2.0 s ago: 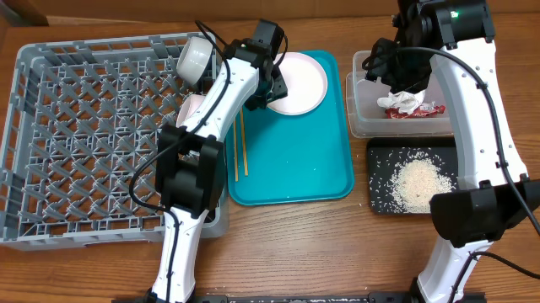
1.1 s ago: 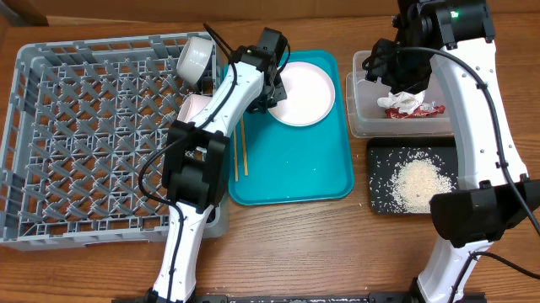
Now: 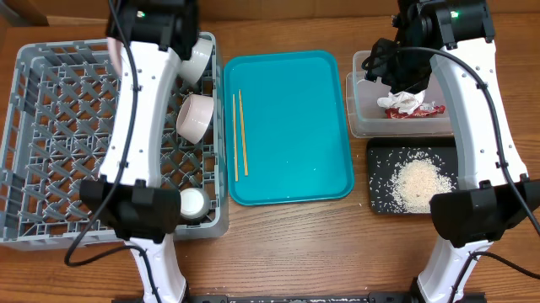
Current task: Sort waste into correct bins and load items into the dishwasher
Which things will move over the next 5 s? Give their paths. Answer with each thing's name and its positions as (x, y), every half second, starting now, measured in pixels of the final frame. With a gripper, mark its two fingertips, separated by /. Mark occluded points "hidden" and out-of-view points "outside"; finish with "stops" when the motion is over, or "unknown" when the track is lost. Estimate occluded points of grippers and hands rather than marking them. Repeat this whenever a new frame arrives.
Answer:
pink plate: (134, 55) (138, 59) (142, 63) (146, 67) stops
wooden chopstick: (243, 133) (243, 133) (243, 133) (243, 133) (243, 133) (243, 133) (243, 133) (243, 133) (250, 131) (256, 132) (228, 132)
robot's left gripper: (108, 28)/(108, 28) (113, 38)/(113, 38) (107, 37)/(132, 47) (135, 20)/(172, 30) (246, 71)/(291, 81) (238, 98)/(277, 98) (247, 118)/(282, 115) (240, 120)/(276, 115) (243, 123)/(275, 119) (260, 123)/(260, 122) (244, 72)/(244, 72)

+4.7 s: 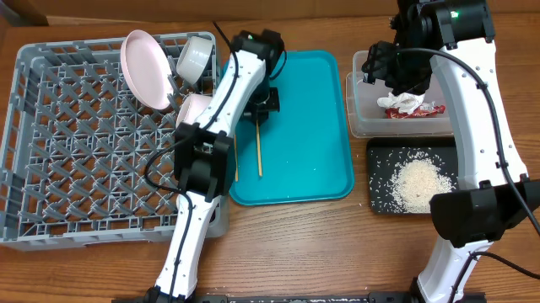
wooden chopstick: (257, 133) (209, 132) (160, 131) (168, 142) stops
robot's left gripper: (257, 120)/(257, 120) (203, 48)/(203, 48) (155, 102)/(155, 102) (131, 113)/(170, 115) (194, 74)/(238, 77) (233, 105)/(273, 108) (231, 112)/(268, 111) (227, 114)/(263, 110) (229, 123)/(264, 120) (235, 127)/(263, 123) (233, 130)/(260, 128)

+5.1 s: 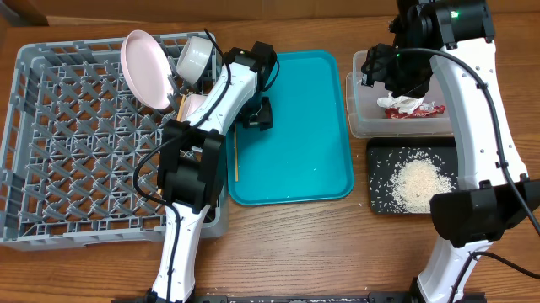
wooden chopstick: (235, 138) (246, 139) (214, 134) (182, 128) (150, 123) (158, 131) (166, 140) stops
robot's left gripper: (235, 132)/(259, 130) (240, 134)/(258, 133) (249, 138)/(249, 138) (221, 74)/(221, 74) (153, 103)/(153, 103) (146, 111)/(177, 117) (132, 64)/(179, 58) (141, 64)/(186, 55) stops
robot's right gripper: (364, 84)/(394, 91) (364, 86)/(394, 92) (364, 86)/(394, 92) (364, 86)/(394, 93) (364, 88)/(396, 95) (364, 88)/(396, 95) (372, 74)/(401, 80) (447, 99)/(512, 102) (491, 117)/outside (497, 64)/outside (428, 124)/(483, 121)

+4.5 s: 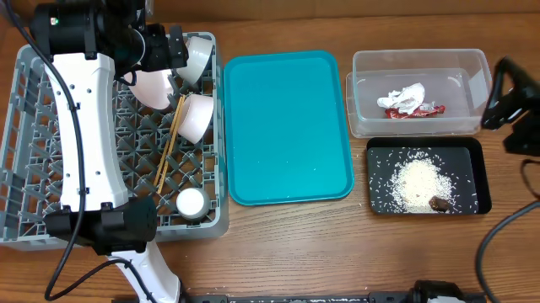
robot's left gripper: (141, 64)/(186, 55) (141, 65)/(187, 55) (141, 65)/(187, 55) (141, 65)/(187, 55) (141, 65)/(187, 55) (140, 62)/(186, 53) (106, 11)/(162, 4) (104, 102)/(159, 99) (125, 162)/(178, 162) (142, 176)/(190, 179) (143, 177)/(190, 180)
robot's right gripper: (497, 64)/outside (428, 124)/(483, 121) (408, 160)/(456, 156) (403, 169)/(448, 168) stops

